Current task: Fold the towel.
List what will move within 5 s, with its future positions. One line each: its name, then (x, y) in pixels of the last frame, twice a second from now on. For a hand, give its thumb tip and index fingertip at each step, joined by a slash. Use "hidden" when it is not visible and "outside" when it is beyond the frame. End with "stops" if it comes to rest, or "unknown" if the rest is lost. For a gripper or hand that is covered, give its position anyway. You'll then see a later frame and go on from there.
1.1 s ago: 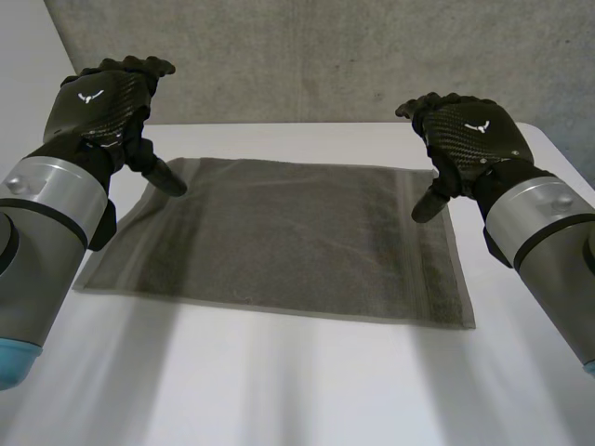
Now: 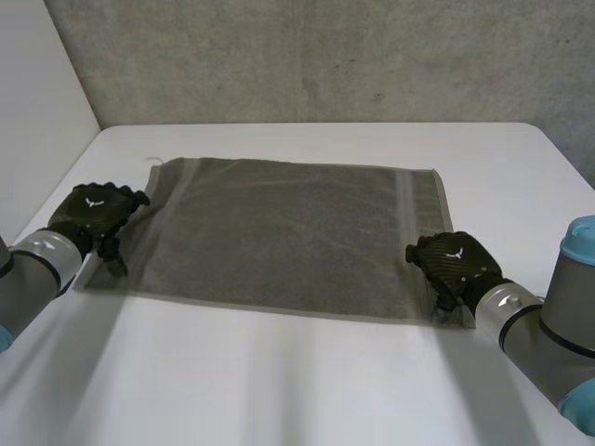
gray towel: (284, 238) (284, 238) (283, 236) (283, 230) (293, 230) (296, 230) (300, 229) (306, 232) (313, 241) (321, 251) (319, 250)
left hand: (122, 273)/(148, 203) (123, 277)/(148, 206) (124, 280)/(150, 209) (126, 282)/(153, 213) (137, 288)/(162, 233) (145, 285)/(163, 246) (151, 282)/(164, 258) (153, 268)/(167, 246) (162, 250)/(175, 229) (170, 233)/(182, 212) (156, 240)/(175, 170)
right hand: (441, 318)/(409, 258) (441, 326)/(413, 272) (441, 322)/(415, 274) (449, 284)/(435, 258) (482, 260)/(472, 238) (477, 263)/(468, 241) (474, 266)/(464, 244) (478, 251)/(468, 230) (481, 233)/(469, 215) (483, 216)/(470, 199) (488, 228)/(461, 159)

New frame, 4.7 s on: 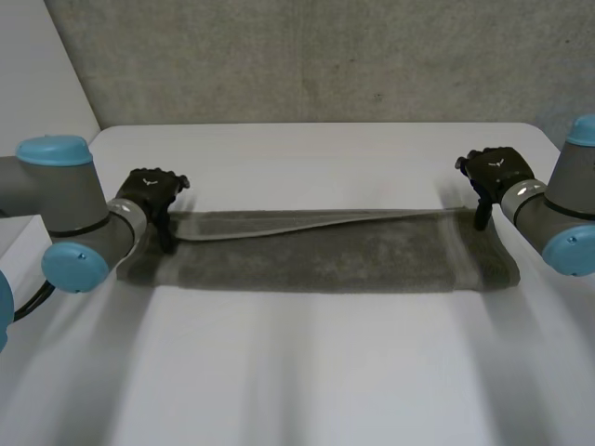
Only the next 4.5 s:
gray towel: (320, 251) (319, 249) (322, 248) (367, 253) (345, 255) (328, 257) (333, 260) (332, 260) (317, 261) (304, 263)
left hand: (169, 250)/(187, 186) (148, 233)/(166, 159) (163, 271)/(187, 194) (159, 269)/(182, 187) (187, 266)/(216, 182) (231, 263)/(266, 176) (305, 265)/(339, 179) (279, 290)/(296, 217) (255, 294)/(272, 209) (220, 249)/(221, 160)
right hand: (480, 228)/(457, 165) (494, 228)/(463, 154) (490, 278)/(472, 253) (457, 163)/(436, 127) (436, 240)/(405, 186) (420, 300)/(384, 240) (430, 295)/(404, 263) (426, 282)/(398, 248) (372, 256)/(334, 218) (299, 299)/(261, 251)

